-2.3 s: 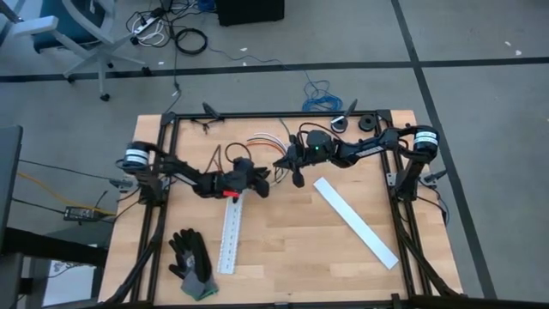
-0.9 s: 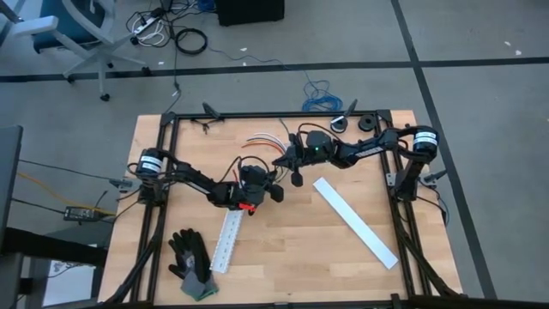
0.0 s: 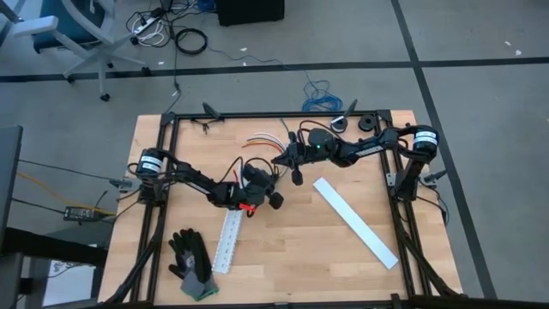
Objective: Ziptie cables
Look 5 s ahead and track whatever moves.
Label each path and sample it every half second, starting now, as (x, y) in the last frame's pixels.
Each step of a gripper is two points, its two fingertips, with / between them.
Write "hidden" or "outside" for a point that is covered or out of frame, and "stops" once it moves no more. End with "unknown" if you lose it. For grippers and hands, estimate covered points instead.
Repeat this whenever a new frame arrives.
black zip tie: (275, 174) (275, 174) (275, 174) (275, 174) (275, 174) (275, 174) (275, 174) (275, 174) (274, 173) (275, 167) (277, 158)
robot's right gripper: (271, 161)/(271, 161) (274, 164)/(274, 164) (275, 163)/(275, 163) (272, 167)/(272, 167) (272, 168)/(272, 168) (272, 169)/(272, 169) (272, 168)/(272, 168) (272, 169)/(272, 169) (272, 166)/(272, 166) (275, 148)/(275, 148) (281, 134)/(281, 134)

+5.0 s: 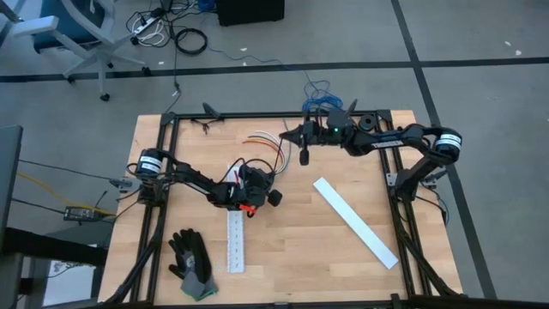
multicolored cable bundle: (274, 156) (274, 157) (274, 158) (274, 158) (274, 158) (274, 158) (273, 153) (272, 145) (270, 137) (257, 144) (247, 164)
black zip tie: (277, 158) (279, 153) (275, 178) (276, 185) (274, 185) (284, 198) (287, 199) (283, 187) (279, 176) (262, 182) (258, 203)
robot's left gripper: (275, 174)/(275, 174) (272, 175)/(273, 175) (271, 174)/(277, 178) (278, 171)/(285, 178) (270, 158)/(276, 166) (256, 165)/(260, 174) (255, 176)/(258, 183) (252, 181)/(254, 187) (252, 156)/(253, 157) (227, 157)/(227, 158) (221, 183)/(222, 183)
robot's right gripper: (281, 134)/(281, 134) (286, 122)/(286, 122) (289, 146)/(289, 144) (303, 150)/(304, 146) (312, 167)/(313, 164) (309, 170)/(310, 167) (309, 170)/(310, 167) (309, 171)/(309, 168) (308, 172)/(308, 169) (308, 173)/(308, 169) (307, 181)/(307, 177)

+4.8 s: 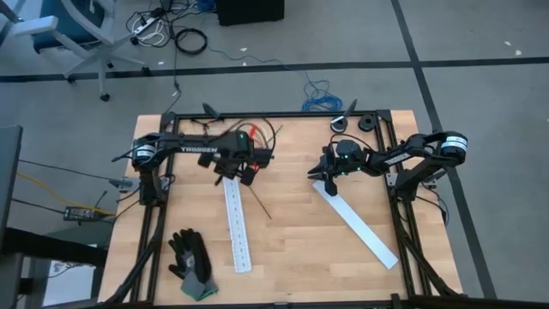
multicolored cable bundle: (250, 154) (243, 178) (245, 189) (247, 200) (250, 196) (252, 193) stops
black zip tie: (256, 197) (261, 212) (275, 217) (290, 223) (299, 220) (300, 215) stops
robot's left gripper: (222, 173)/(223, 174) (223, 203)/(223, 203) (238, 227)/(239, 227) (259, 242)/(260, 242) (264, 228)/(268, 228) (260, 215)/(264, 216) (265, 197)/(273, 202) (247, 160)/(254, 167) (235, 173)/(238, 179) (224, 191)/(224, 199) (219, 201)/(217, 208)
robot's right gripper: (308, 177)/(307, 174) (307, 183)/(307, 180) (311, 188)/(310, 184) (312, 190)/(311, 187) (311, 189)/(310, 186) (307, 185)/(306, 181) (304, 186)/(303, 183) (297, 203)/(297, 203) (282, 213)/(282, 213) (263, 229)/(263, 229) (260, 222)/(261, 222)

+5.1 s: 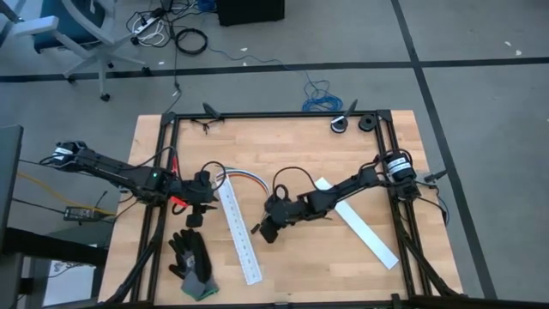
black zip tie: (300, 212) (300, 212) (294, 219) (289, 226) (289, 226) (284, 235) (301, 218) (309, 210) (308, 213) (308, 212) (308, 207)
white slotted cable duct: (238, 228) (238, 228) (230, 230) (221, 232) stops
robot's right gripper: (261, 223)/(262, 222) (258, 220)/(263, 218) (260, 225)/(266, 225) (248, 223)/(254, 223) (246, 221)/(252, 222) (234, 231)/(239, 232) (275, 218)/(278, 217) (273, 210)/(276, 208) (265, 226)/(267, 224) (267, 227)/(277, 221) (274, 229)/(280, 227)

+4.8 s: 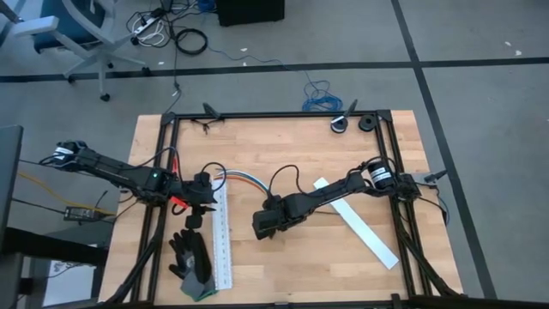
multicolored cable bundle: (256, 192) (259, 192) (260, 185) (246, 155) (249, 142) (251, 134) (254, 137) (260, 145) (266, 154) (271, 162) (271, 164)
black zip tie: (307, 211) (309, 200) (302, 175) (300, 124) (297, 120) (295, 117) (297, 119) (299, 124) (298, 131) (297, 139) (298, 144)
white slotted cable duct: (220, 233) (220, 233) (220, 233) (221, 233) (234, 233) (243, 233) (243, 234) (250, 235) (271, 224) (288, 215) (288, 215)
robot's left gripper: (217, 203)/(216, 210) (220, 197)/(219, 204) (201, 190)/(201, 198) (207, 209)/(207, 214) (235, 198)/(236, 202) (220, 208)/(220, 212) (220, 234)/(220, 237) (237, 258)/(237, 260) (270, 224)/(271, 226) (262, 202)/(263, 204) (245, 177)/(246, 179)
robot's right gripper: (271, 232)/(281, 228) (277, 226)/(278, 225) (286, 204)/(286, 204) (269, 162)/(269, 162) (259, 125)/(259, 124) (271, 139)/(271, 139) (276, 147)/(276, 147) (279, 154)/(279, 154) (287, 165)/(287, 165) (299, 168)/(299, 168) (306, 175)/(306, 175)

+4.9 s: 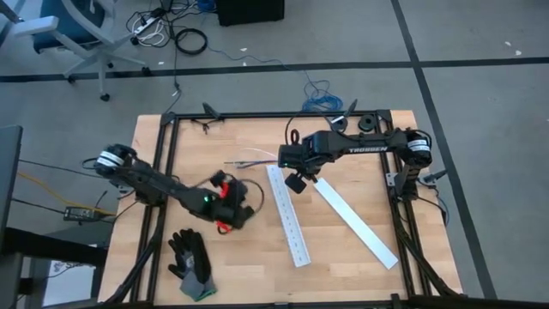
multicolored cable bundle: (271, 162) (272, 166) (270, 164) (267, 162) (267, 173) (270, 184) (271, 191) stops
black zip tie: (298, 143) (298, 144) (297, 145) (295, 152) (293, 178) (294, 195) (297, 203) (299, 206) stops
robot's left gripper: (247, 184)/(248, 186) (253, 181)/(253, 181) (252, 178)/(252, 178) (253, 168)/(253, 168) (257, 156)/(258, 156) (256, 159)/(256, 159) (259, 178)/(259, 178) (264, 178)/(264, 179) (262, 180)/(261, 183) (267, 179)/(263, 185) (270, 179)/(268, 183)
robot's right gripper: (305, 172)/(305, 172) (305, 177)/(306, 177) (298, 178)/(298, 178) (291, 181)/(291, 181) (289, 207)/(289, 207) (288, 221)/(288, 221) (293, 227)/(293, 227) stops

